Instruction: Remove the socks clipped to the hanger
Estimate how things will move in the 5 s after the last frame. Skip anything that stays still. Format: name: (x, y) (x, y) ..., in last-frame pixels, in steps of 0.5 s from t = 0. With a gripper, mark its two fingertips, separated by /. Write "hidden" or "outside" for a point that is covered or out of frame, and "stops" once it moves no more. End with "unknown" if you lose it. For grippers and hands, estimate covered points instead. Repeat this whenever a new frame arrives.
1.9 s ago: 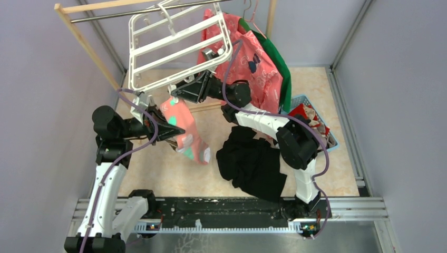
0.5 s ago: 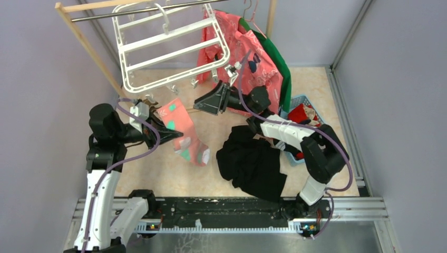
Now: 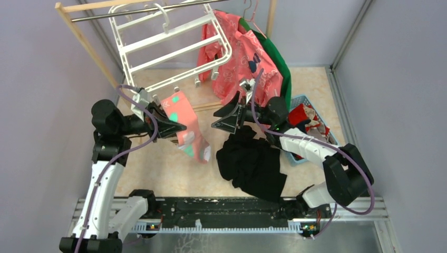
pink sock with green dots: (186, 127) (191, 129) (198, 127) (226, 123) (266, 119) (281, 122) (300, 126) (301, 130) (298, 137) stops
brown striped sock: (163, 124) (161, 122) (159, 121) (151, 119) (142, 116) (142, 108) (142, 109) (137, 110) (136, 108) (134, 112) (141, 121)
white clip hanger: (169, 42) (170, 41) (170, 41) (170, 42) (171, 43) (173, 43) (174, 44) (169, 46) (162, 49) (162, 48) (166, 52)
robot's left gripper: (186, 126)/(186, 126) (190, 125)/(190, 125) (187, 120)/(187, 128) (131, 94)/(153, 108) (108, 89)/(129, 95) (130, 81)/(140, 86) (143, 88)/(152, 95) (122, 92)/(142, 101) (111, 97)/(136, 105) (110, 97)/(136, 106) (140, 97)/(159, 114)
robot's right gripper: (211, 124)/(213, 114) (198, 137)/(197, 125) (197, 132)/(197, 132) (234, 111)/(234, 111) (265, 106)/(265, 106) (281, 106)/(282, 106) (307, 105)/(307, 105) (305, 108)/(305, 107) (293, 121)/(298, 120) (292, 111)/(307, 105) (297, 103)/(314, 94)

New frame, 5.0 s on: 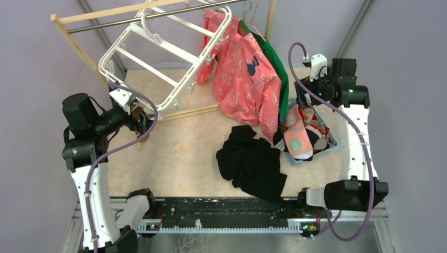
brown striped sock: (141, 122) (145, 106) (141, 118) (147, 121) (138, 124) (141, 132) (144, 140) (153, 139) (165, 137) (174, 143) (173, 135)
white clip hanger: (166, 52) (179, 57) (172, 54) (171, 55) (172, 53) (169, 53) (165, 53) (169, 52) (175, 51) stops
wooden clothes rack: (163, 66) (159, 77) stops
robot's left gripper: (142, 98)/(160, 114) (150, 105)/(165, 124) (143, 97)/(161, 114) (131, 95)/(152, 111) (127, 104)/(148, 119) (115, 106)/(138, 121) (107, 106)/(131, 121) (134, 109)/(143, 115) (150, 112)/(160, 121) (157, 117)/(168, 133) (158, 129)/(170, 147)
robot's right gripper: (297, 101)/(315, 93) (287, 89)/(306, 76) (238, 90)/(249, 72) (207, 89)/(216, 74) (209, 74)/(219, 64) (217, 52)/(225, 46) (223, 61)/(234, 52) (231, 75)/(241, 64) (233, 98)/(240, 85) (224, 113)/(229, 99) (220, 126)/(223, 111)

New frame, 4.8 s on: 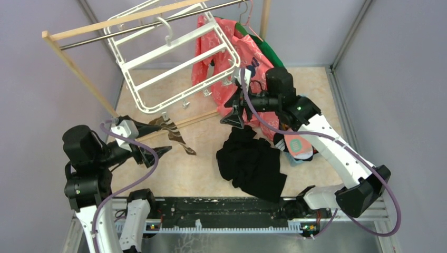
brown striped sock: (172, 134) (174, 138) (173, 140) (169, 138) (161, 136) (152, 134) (144, 129) (138, 121) (140, 125) (151, 131) (165, 143)
robot's left gripper: (161, 127)/(172, 146) (149, 128)/(164, 143) (161, 121)/(165, 126) (170, 127)/(170, 127) (171, 131)/(171, 131) (127, 111)/(140, 117) (130, 110)/(146, 118) (132, 113)/(149, 121) (127, 118)/(145, 125) (111, 120)/(132, 126) (120, 121)/(142, 131)
robot's right gripper: (220, 120)/(224, 106) (221, 132)/(224, 118) (221, 133)/(224, 119) (214, 138)/(216, 124) (206, 139)/(207, 125) (209, 139)/(211, 125) (204, 112)/(211, 93) (195, 106)/(201, 92) (200, 90)/(209, 79) (216, 69)/(227, 60) (225, 58)/(236, 51)

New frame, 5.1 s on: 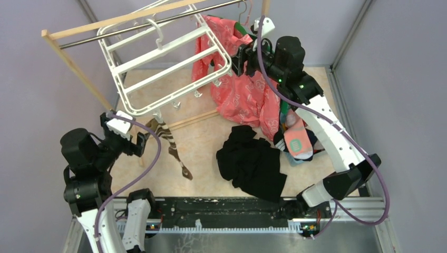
brown striped sock: (168, 146) (159, 131) (166, 138) (176, 145) (179, 147) (181, 145) (181, 144) (181, 145) (182, 144) (188, 145) (217, 136)
robot's left gripper: (129, 120)/(150, 132) (154, 117)/(166, 128) (162, 122)/(164, 125) (169, 129)/(169, 130) (169, 128)/(169, 129) (169, 128)/(169, 129) (162, 117)/(169, 127) (157, 107)/(162, 114) (156, 107)/(158, 109) stops
robot's right gripper: (226, 59)/(237, 51) (227, 74)/(238, 65) (230, 98)/(238, 85) (216, 124)/(219, 111) (188, 145)/(188, 130) (176, 146)/(176, 142) (177, 144)/(177, 144) (178, 145)/(178, 145) (178, 145)/(178, 145) (188, 146)/(188, 145) (215, 128)/(215, 128)

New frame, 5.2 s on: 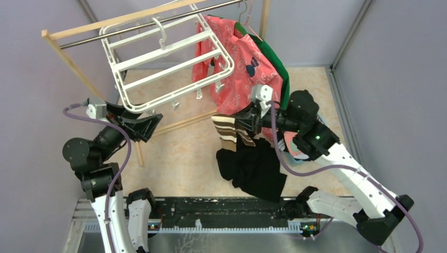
brown striped sock: (230, 130) (273, 106) (302, 109) (307, 127) (303, 131) (301, 129) stops
robot's left gripper: (147, 103)/(160, 113) (122, 111)/(147, 120) (125, 117)/(149, 127) (141, 123)/(161, 137) (150, 128)/(168, 143) (151, 128)/(168, 143) (146, 126)/(165, 138) (143, 122)/(163, 132) (141, 119)/(161, 128) (145, 116)/(165, 125) (148, 114)/(167, 123)
robot's right gripper: (229, 117)/(229, 117) (280, 85)/(280, 84) (317, 90)/(317, 90) (308, 102)/(308, 102) (293, 116)/(294, 116) (284, 122)/(289, 122) (286, 108)/(302, 106) (291, 107)/(313, 102) (290, 116)/(312, 110) (287, 118)/(308, 111) (291, 119)/(314, 112)

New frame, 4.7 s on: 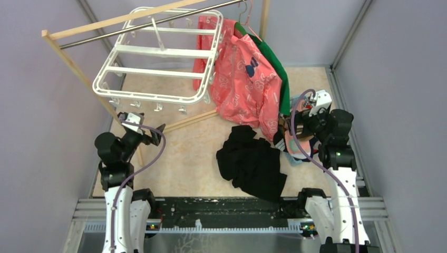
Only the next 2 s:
robot's right gripper: (287, 118)/(309, 112) (292, 119)/(314, 113) (296, 118)/(319, 112) stops

